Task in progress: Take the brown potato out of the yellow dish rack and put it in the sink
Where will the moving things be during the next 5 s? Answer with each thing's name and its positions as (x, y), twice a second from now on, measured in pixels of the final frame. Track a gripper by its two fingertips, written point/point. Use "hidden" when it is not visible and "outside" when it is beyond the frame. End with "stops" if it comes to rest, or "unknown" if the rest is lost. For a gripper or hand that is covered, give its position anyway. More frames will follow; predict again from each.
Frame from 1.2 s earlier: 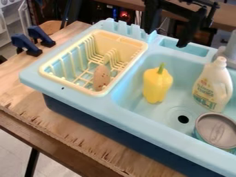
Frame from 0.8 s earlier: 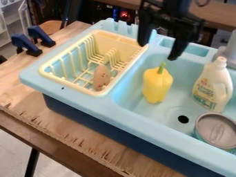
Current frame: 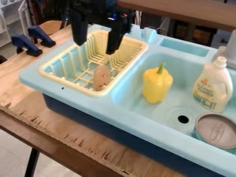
brown potato: (101, 78) (101, 78) (101, 78) (102, 78) (103, 78) (105, 78) (103, 77) (102, 73) (125, 58) (158, 69) (171, 84)
black robot gripper: (79, 44)/(110, 53) (77, 57)/(105, 65) (77, 67)/(104, 72) (76, 72)/(102, 73) (80, 73)/(107, 72) (91, 77)/(116, 73) (93, 76)/(114, 74) (93, 71)/(112, 73) (117, 54)/(137, 61) (151, 63)/(171, 74) (164, 77)/(184, 89)

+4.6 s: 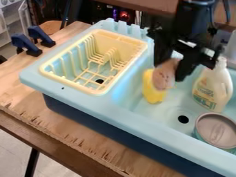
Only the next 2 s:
brown potato: (165, 75) (173, 86) (176, 97) (174, 107) (171, 116)
black robot gripper: (158, 68)/(178, 81) (166, 79)/(186, 92) (169, 90)/(188, 103) (165, 100)/(185, 115) (162, 110)/(181, 126)

